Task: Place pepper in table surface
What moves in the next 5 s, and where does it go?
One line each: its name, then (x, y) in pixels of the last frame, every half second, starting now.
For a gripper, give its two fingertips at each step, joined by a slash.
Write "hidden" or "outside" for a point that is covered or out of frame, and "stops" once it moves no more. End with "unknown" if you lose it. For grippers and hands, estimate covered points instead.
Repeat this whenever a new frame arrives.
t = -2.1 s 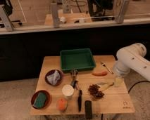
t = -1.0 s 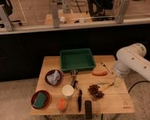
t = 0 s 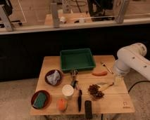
robot's right gripper: (115, 86)/(111, 70) (111, 81)/(106, 65) (110, 79)/(105, 64) (109, 79)/(103, 65) (105, 81)/(99, 67) (104, 81)/(98, 68) (102, 81)/(97, 68) (100, 78)/(97, 71) (100, 78)/(97, 71) (104, 75)/(101, 68) (103, 77)/(100, 70)

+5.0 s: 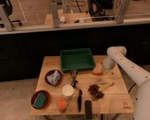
robot's right gripper: (103, 77)/(100, 70) (101, 78)/(98, 71) (101, 78)/(98, 71) (101, 78)/(98, 71) (101, 78)/(98, 71) (102, 79)/(97, 67) (101, 80)/(97, 69) (99, 78)/(97, 74) (98, 76)/(98, 75) stops

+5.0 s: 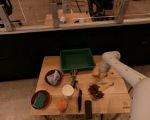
red chili pepper: (100, 76) (100, 76) (100, 76) (100, 76) (100, 76) (100, 76) (99, 75) (99, 75) (99, 73) (101, 70) (101, 68)
robot's right gripper: (98, 76)/(98, 75) (98, 76)/(98, 75) (98, 76)/(98, 75) (98, 76)/(98, 75) (98, 76)/(98, 75) (99, 79)/(97, 72) (99, 78)/(97, 73) (97, 75)/(97, 75) (98, 74)/(98, 73) (100, 72)/(99, 72) (101, 70)/(100, 69)

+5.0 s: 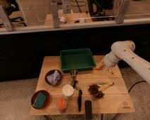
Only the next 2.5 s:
red chili pepper: (101, 68) (101, 68) (101, 68) (102, 70) (101, 73) (100, 72)
robot's right gripper: (101, 70)/(100, 69) (101, 70)/(101, 69) (101, 70)/(100, 69) (101, 73)/(100, 71) (103, 79)/(97, 71) (103, 79)/(97, 70)

